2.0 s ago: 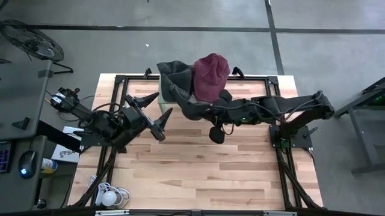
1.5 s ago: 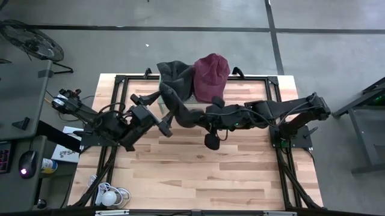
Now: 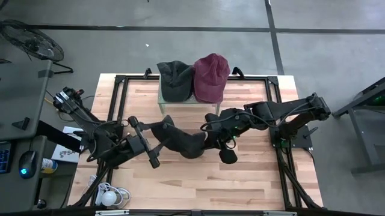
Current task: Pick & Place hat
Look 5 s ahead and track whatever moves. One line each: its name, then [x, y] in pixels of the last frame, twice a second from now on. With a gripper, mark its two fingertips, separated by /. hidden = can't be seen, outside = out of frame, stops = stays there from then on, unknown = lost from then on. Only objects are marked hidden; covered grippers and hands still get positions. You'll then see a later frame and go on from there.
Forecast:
dark gray baseball cap: [180, 140] [180, 142] [180, 143] [181, 146] [181, 150] [182, 152] [181, 149] [181, 141] [186, 117] [187, 90] [183, 72]
robot's left gripper: [164, 122]/[172, 136] [165, 124]/[170, 133] [168, 129]/[169, 132] [168, 129]/[169, 131] [166, 128]/[169, 142] [174, 136]/[174, 149] [174, 141]/[174, 142] [174, 139]/[174, 139] [183, 110]/[183, 110] [184, 86]/[184, 86] [177, 60]/[177, 60]
robot's right gripper: [202, 149]/[202, 149] [203, 151]/[202, 151] [203, 153]/[203, 153] [204, 154]/[204, 154] [206, 158]/[206, 158] [206, 157]/[205, 157] [205, 156]/[205, 156] [213, 148]/[212, 143] [241, 121]/[241, 115] [260, 111]/[260, 105] [256, 117]/[256, 111]

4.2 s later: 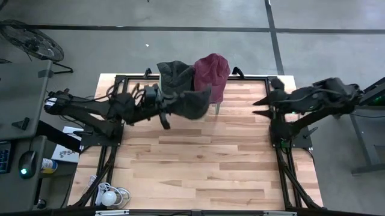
dark gray baseball cap: [189, 103] [185, 81] [181, 72] [178, 70] [174, 64] [178, 72] [178, 76] stops
robot's left gripper: [185, 98]/[185, 98] [182, 77]/[182, 77] [175, 57]/[175, 57] [176, 55]/[176, 55] [170, 47]/[170, 47] [180, 54]/[180, 54] [174, 59]/[174, 59] [175, 62]/[175, 62] [174, 61]/[175, 61] [174, 60]/[176, 60] [171, 55]/[177, 56]
robot's right gripper: [252, 113]/[252, 107] [258, 114]/[258, 108] [252, 118]/[252, 113] [244, 125]/[243, 120] [241, 127]/[240, 123] [241, 126]/[240, 121] stops

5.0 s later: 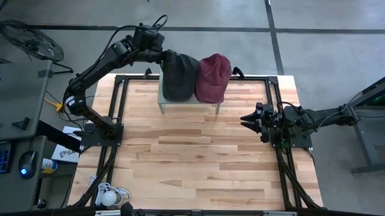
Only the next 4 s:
robot's left gripper: [171, 55]/[177, 56] [167, 53]/[174, 54] [161, 55]/[168, 60] [160, 87]/[164, 93] [148, 104]/[149, 110] [145, 105]/[146, 112] [148, 107]/[150, 114] [150, 111]/[152, 117] [150, 112]/[152, 118]
robot's right gripper: [240, 124]/[240, 119] [240, 124]/[240, 120] [240, 124]/[240, 120] [240, 116]/[240, 113] [239, 118]/[238, 114] [241, 118]/[240, 114] [241, 116]/[241, 112] [241, 112]/[242, 109] [241, 112]/[242, 109]

